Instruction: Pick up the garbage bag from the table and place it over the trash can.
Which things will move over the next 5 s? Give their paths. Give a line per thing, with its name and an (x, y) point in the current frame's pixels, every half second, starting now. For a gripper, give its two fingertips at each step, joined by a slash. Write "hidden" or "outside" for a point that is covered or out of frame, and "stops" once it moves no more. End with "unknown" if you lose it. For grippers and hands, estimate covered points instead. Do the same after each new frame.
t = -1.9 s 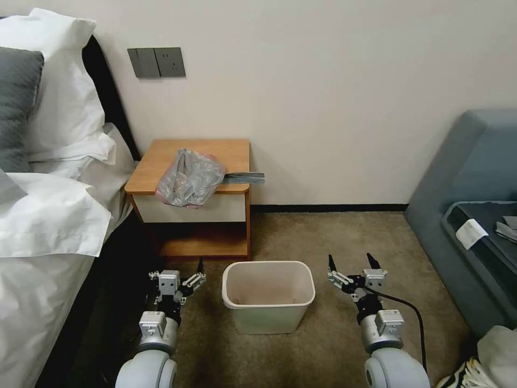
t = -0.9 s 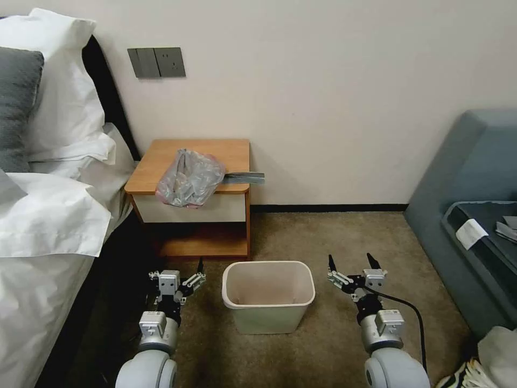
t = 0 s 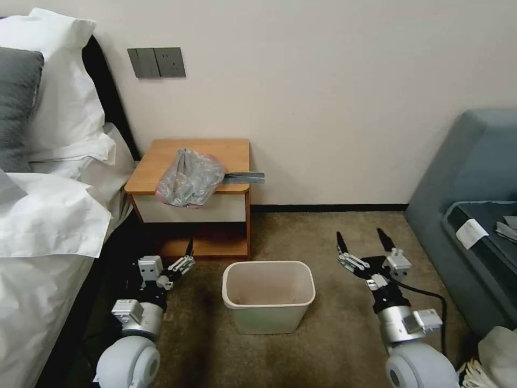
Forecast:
gray plastic garbage bag: (195, 178) (195, 178) (195, 178) (195, 178) (195, 178) (195, 178) (195, 178) (193, 179) (196, 214) (218, 281) (226, 289)
robot's left gripper: (154, 240)/(190, 238) (150, 232)/(187, 231) (136, 235)/(174, 232) (124, 244)/(163, 240) (122, 252)/(161, 248) (120, 253)/(159, 248) (121, 253)/(160, 248) (117, 252)/(157, 247) (115, 251)/(154, 244) (118, 252)/(156, 244) (124, 251)/(162, 244)
robot's right gripper: (381, 232)/(341, 236) (329, 219)/(302, 215) (290, 201)/(274, 186) (266, 185)/(253, 166) (258, 180)/(248, 160) (258, 175)/(252, 163) (255, 170)/(255, 169) (255, 169)/(255, 169) (256, 180)/(256, 180) (279, 256)/(279, 256) (292, 261)/(291, 260)

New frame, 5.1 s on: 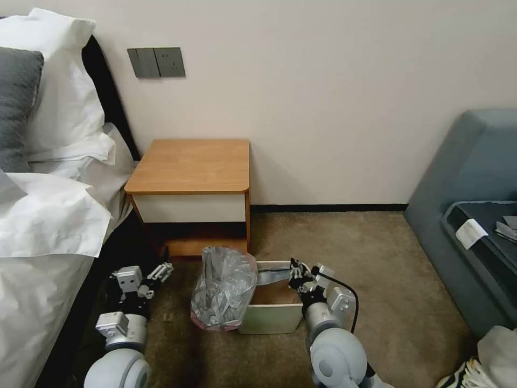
gray plastic garbage bag: (227, 288) (228, 285) (228, 285) (230, 286) (237, 287) (240, 287) (241, 286) (243, 282) (240, 280) (229, 263) (227, 255)
cream plastic trash can: (268, 296) (268, 296) (268, 296) (268, 296) (268, 295) (267, 295) (268, 296) (266, 297) (263, 295) (254, 274) (251, 265)
robot's left gripper: (130, 251)/(168, 245) (155, 249)/(191, 248) (179, 255)/(215, 261) (187, 278)/(221, 288) (204, 284)/(237, 291) (204, 271)/(235, 275) (209, 272)/(236, 275) (224, 277)/(233, 279) (221, 278)/(223, 278) (204, 242)/(205, 242) (211, 233)/(213, 234)
robot's right gripper: (295, 262)/(291, 261) (322, 257)/(294, 252) (335, 254)/(301, 246) (331, 250)/(297, 241) (329, 249)/(295, 240) (323, 250)/(288, 243) (330, 252)/(295, 244) (333, 254)/(298, 245) (330, 252)/(294, 243) (276, 254)/(244, 257) (269, 256)/(239, 262)

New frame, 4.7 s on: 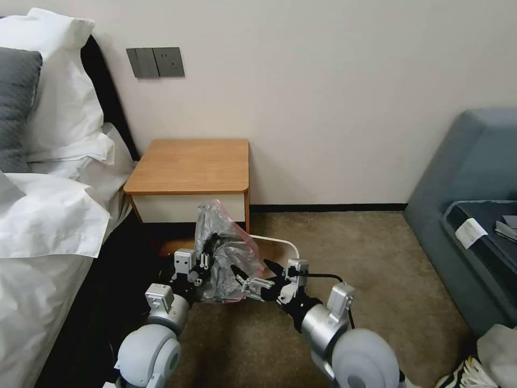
gray plastic garbage bag: (225, 256) (228, 255) (227, 257) (226, 258) (227, 258) (237, 250) (250, 251) (252, 251) (245, 253) (253, 253) (255, 248)
cream plastic trash can: (250, 265) (251, 264) (254, 266) (251, 264) (246, 264) (245, 260) (247, 257) (248, 253) (245, 254) (251, 254) (251, 250)
robot's left gripper: (208, 237)/(209, 237) (211, 234)/(213, 234) (212, 237)/(213, 238) (208, 235)/(210, 235) (204, 236)/(205, 236) (201, 234)/(202, 234) (203, 228)/(205, 228) (204, 227)/(205, 227) (198, 235)/(199, 234) (204, 234)/(205, 234) (206, 228)/(207, 228)
robot's right gripper: (263, 262)/(232, 268) (267, 252)/(238, 259) (253, 251)/(234, 255) (245, 254)/(243, 255) (250, 246)/(250, 246) (275, 229)/(275, 229) (303, 227)/(303, 227) (317, 231)/(308, 234) (329, 214)/(301, 225) (342, 214)/(310, 225) (345, 222)/(316, 231)

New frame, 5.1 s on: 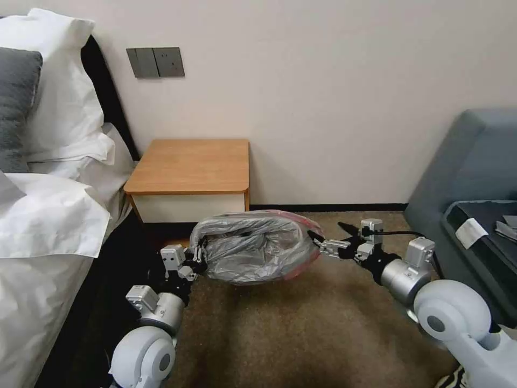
robot's left gripper: (204, 229)/(206, 229) (202, 233)/(203, 233) (203, 233)/(204, 233) (204, 233)/(205, 233) (204, 236)/(205, 235) (204, 234)/(205, 234) (204, 234)/(205, 233) (204, 233)/(205, 233) (207, 232)/(208, 232) (210, 238)/(211, 237) (209, 240)/(210, 240)
robot's right gripper: (339, 224)/(310, 232) (313, 232)/(289, 227) (310, 262)/(286, 253) (312, 261)/(292, 254) (311, 250)/(295, 242) (308, 244)/(300, 238) (305, 240)/(303, 238) (304, 239)/(304, 239) (314, 240)/(314, 240) (315, 246)/(313, 246) (328, 237)/(314, 238)

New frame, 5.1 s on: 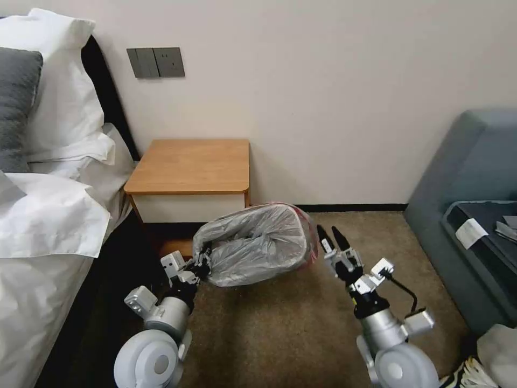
gray plastic garbage bag: (255, 244) (256, 244) (257, 243) (258, 242) (258, 242) (259, 242) (262, 240) (257, 242) (251, 254) (254, 265) (261, 270)
cream plastic trash can: (253, 245) (254, 245) (255, 244) (256, 242) (257, 242) (259, 242) (262, 240) (257, 242) (251, 254) (254, 266) (261, 273)
robot's left gripper: (209, 240)/(210, 240) (211, 239)/(211, 239) (212, 238)/(213, 238) (213, 238)/(214, 237) (214, 237)/(214, 237) (215, 236)/(216, 236) (219, 236)/(220, 235) (214, 235)/(215, 235) (206, 249)/(207, 249) (212, 247)/(213, 247) (220, 250)/(221, 250)
robot's right gripper: (331, 231)/(317, 230) (328, 232)/(315, 230) (326, 233)/(311, 232) (324, 229)/(310, 228) (319, 226)/(312, 225) (316, 224)/(316, 224) (318, 222)/(318, 222) (328, 230)/(323, 230) (332, 222)/(309, 234) (270, 250)/(260, 264) (251, 267)/(251, 267)

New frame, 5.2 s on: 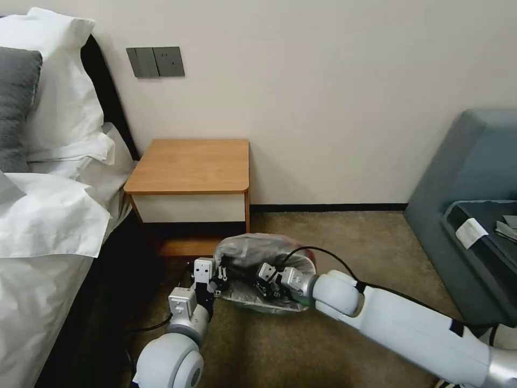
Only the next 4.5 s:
gray plastic garbage bag: (264, 272) (265, 277) (266, 283) (266, 289) (266, 295) (266, 286) stops
cream plastic trash can: (263, 276) (264, 280) (265, 285) (266, 291) (265, 298) stops
robot's left gripper: (223, 251)/(224, 251) (222, 251)/(224, 251) (219, 267)/(220, 267) (222, 287)/(223, 286) (221, 291)/(228, 289) (210, 288)/(234, 283) (192, 260)/(226, 257) (186, 251)/(221, 254) stops
robot's right gripper: (248, 278)/(248, 278) (252, 275)/(251, 275) (266, 261)/(257, 278) (299, 208)/(270, 222) (326, 198)/(297, 201) (320, 206)/(291, 210) (321, 232)/(290, 235) (337, 249)/(304, 253) stops

